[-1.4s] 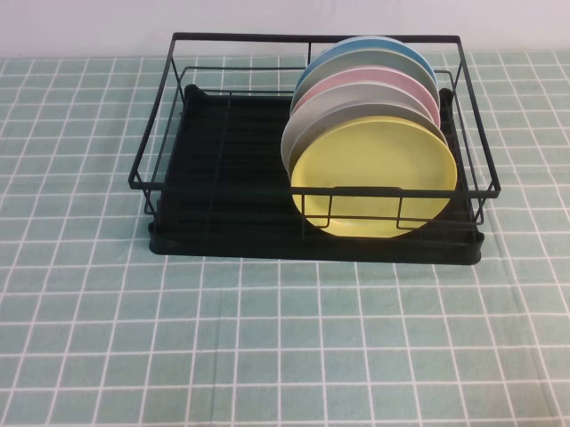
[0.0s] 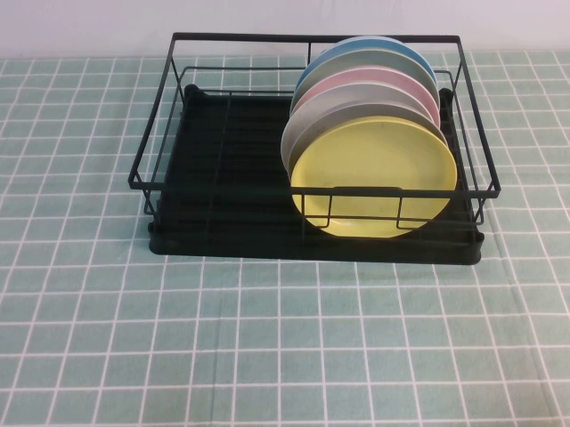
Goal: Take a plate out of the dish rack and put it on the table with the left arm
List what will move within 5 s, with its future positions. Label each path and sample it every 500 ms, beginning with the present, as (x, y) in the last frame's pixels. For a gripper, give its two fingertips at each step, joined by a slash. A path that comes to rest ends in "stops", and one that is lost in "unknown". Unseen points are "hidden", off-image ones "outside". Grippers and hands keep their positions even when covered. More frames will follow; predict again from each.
yellow plate: (374, 176) (374, 176) (374, 176) (374, 176) (374, 176) (374, 176) (374, 176) (374, 176) (364, 155) (355, 133) (343, 205)
robot's left gripper: outside outside outside (85, 273)/(85, 273) (231, 153)/(232, 154) (299, 114)/(316, 147) (326, 116)/(342, 149) (335, 127)/(351, 158) (344, 135)/(347, 140) (321, 45)/(326, 52) (304, 236)/(309, 238)

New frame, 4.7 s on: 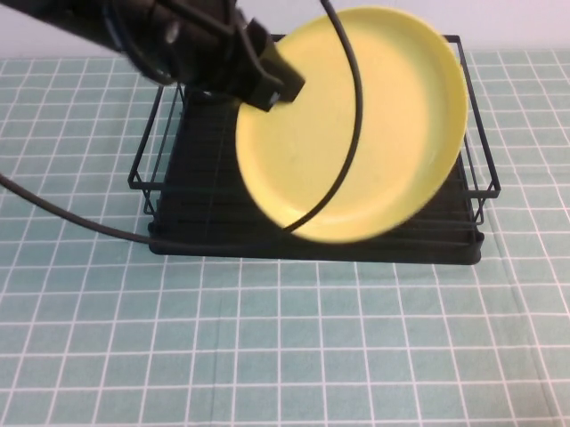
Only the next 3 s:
yellow plate: (351, 125) (337, 258) (326, 338) (320, 339) stops
robot's left gripper: (288, 85)/(293, 89) (298, 316)/(303, 317) (269, 329)/(275, 330) (211, 293)/(244, 299) (155, 241)/(156, 241) (110, 313)/(110, 313) (29, 358)/(30, 358)

